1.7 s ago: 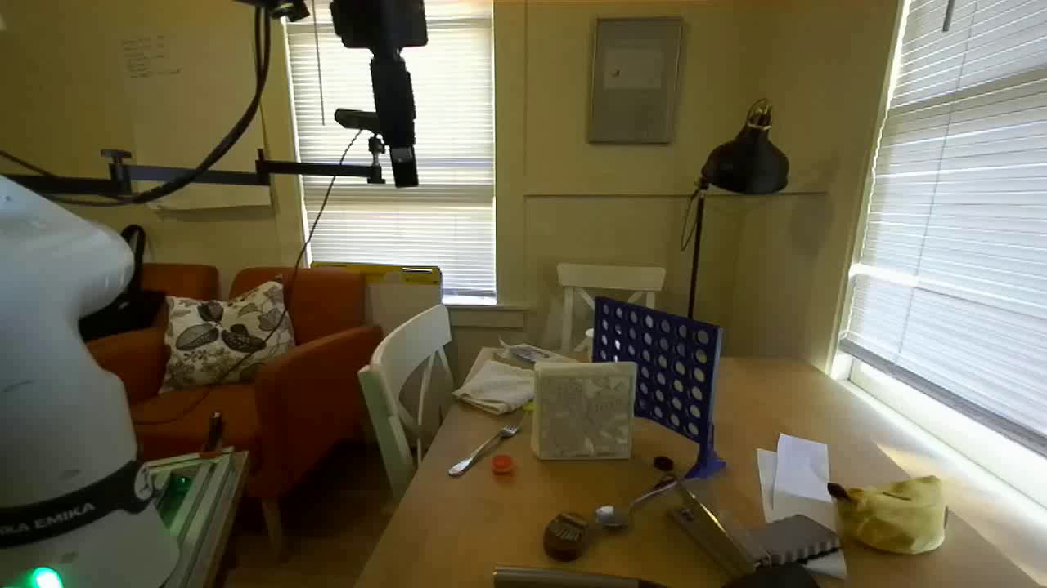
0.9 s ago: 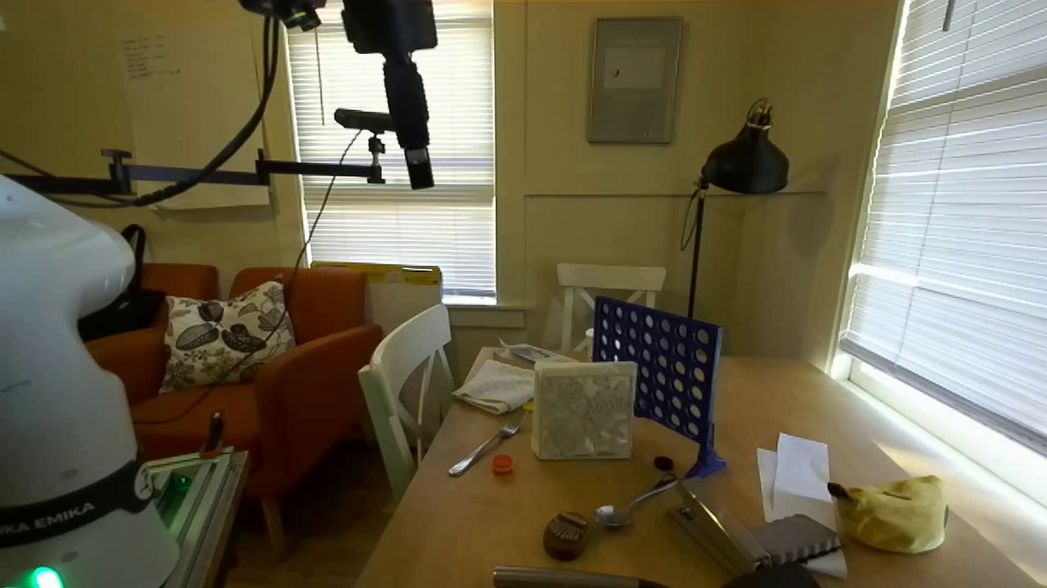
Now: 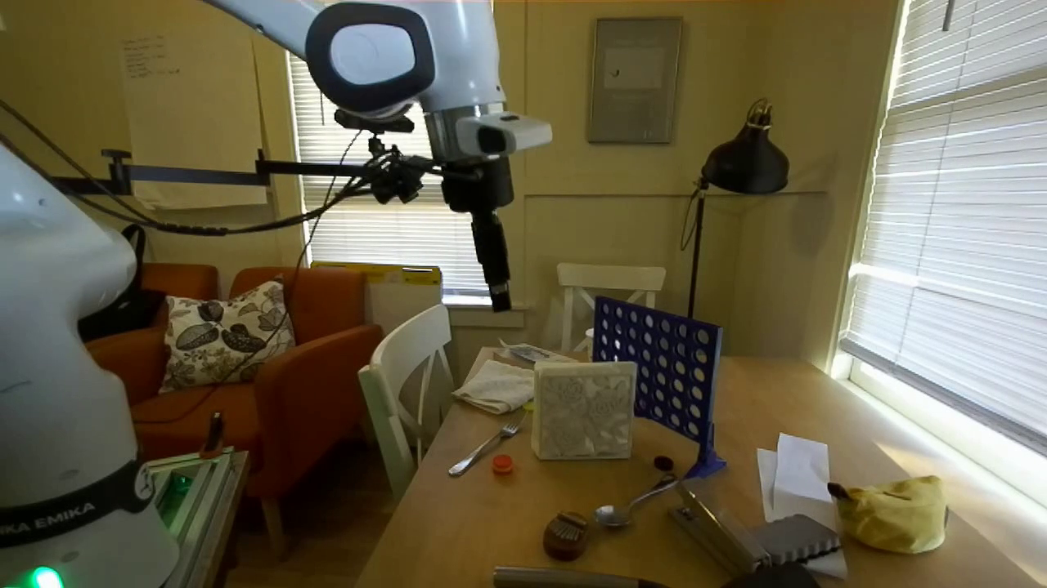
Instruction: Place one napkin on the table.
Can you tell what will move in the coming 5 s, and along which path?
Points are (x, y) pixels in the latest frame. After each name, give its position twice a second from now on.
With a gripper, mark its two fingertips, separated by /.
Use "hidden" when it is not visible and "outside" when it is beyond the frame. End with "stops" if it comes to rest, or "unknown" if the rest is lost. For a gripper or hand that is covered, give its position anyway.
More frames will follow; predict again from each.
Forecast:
gripper: (504, 310)/(498, 285) (516, 332)/(513, 307) (538, 337)/(533, 313) (541, 338)/(536, 314) (556, 347)/(550, 325) (564, 360)/(561, 348) (562, 369)/(558, 356) (559, 369)/(556, 359) (557, 370)/(555, 363) stops

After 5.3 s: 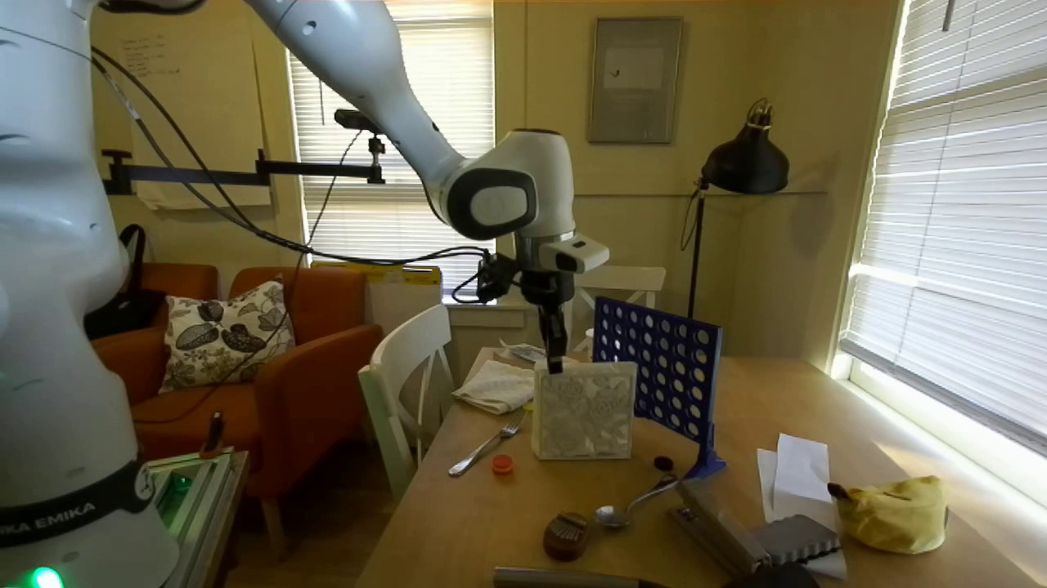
white paper napkin: (584, 408) (585, 401) (585, 393) (584, 379) (577, 344) (572, 317) (583, 308) (633, 368) (681, 441) (681, 489) (641, 497)
gripper: (556, 373)/(555, 369) (555, 371)/(555, 371) (555, 367)/(555, 366) (560, 331)/(559, 331) (555, 298)/(555, 297) (550, 263)/(550, 263) (582, 248)/(582, 248) (642, 291)/(642, 291) (667, 371)/(667, 370) (623, 428)/(623, 428) (586, 436)/(586, 435)

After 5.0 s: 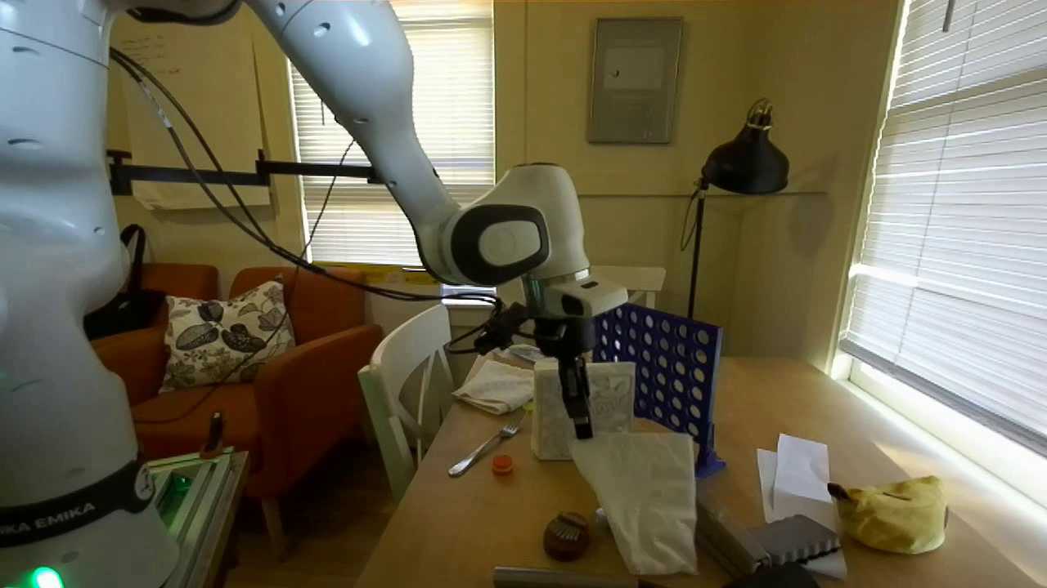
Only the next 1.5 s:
white paper napkin: (641, 497) (618, 506) (608, 511) (607, 513)
gripper: (586, 436)/(586, 435) (576, 446)/(576, 445) (560, 391)/(560, 375) (517, 292)/(526, 275)

